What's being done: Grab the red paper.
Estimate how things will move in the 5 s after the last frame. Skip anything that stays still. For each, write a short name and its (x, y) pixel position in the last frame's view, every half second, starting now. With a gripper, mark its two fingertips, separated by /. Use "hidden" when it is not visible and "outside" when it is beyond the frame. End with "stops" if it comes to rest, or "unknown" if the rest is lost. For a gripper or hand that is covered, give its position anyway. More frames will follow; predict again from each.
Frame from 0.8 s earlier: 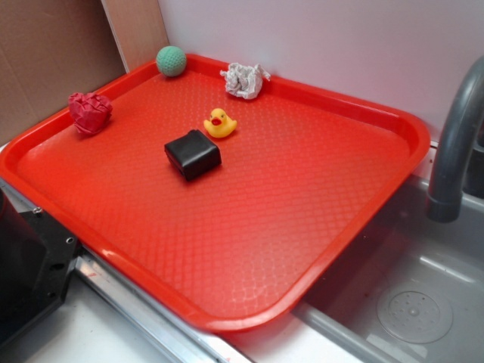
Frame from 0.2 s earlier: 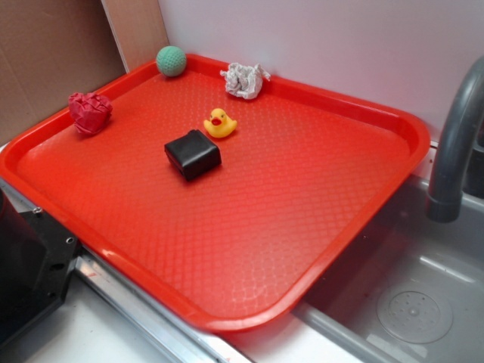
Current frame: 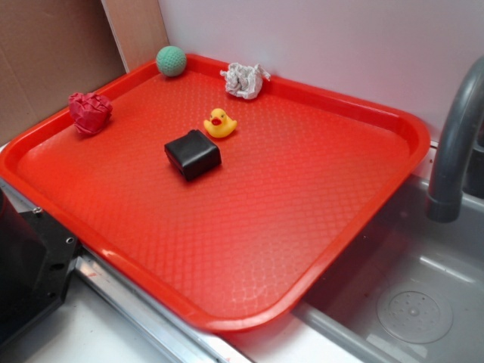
crumpled red paper: (90, 113) (90, 113) (90, 113) (90, 113) (90, 113) (91, 115) (99, 114) (109, 112) (102, 122) (64, 126) (51, 124)
robot's right gripper: outside (30, 6)/(80, 10) (68, 50)/(123, 51) (71, 60)/(126, 55) (85, 76)/(135, 75) (86, 96)/(135, 99) (96, 98)/(143, 107) (106, 96)/(151, 104) (120, 104)/(145, 108) (72, 100)/(97, 105) (66, 100)/(91, 105)

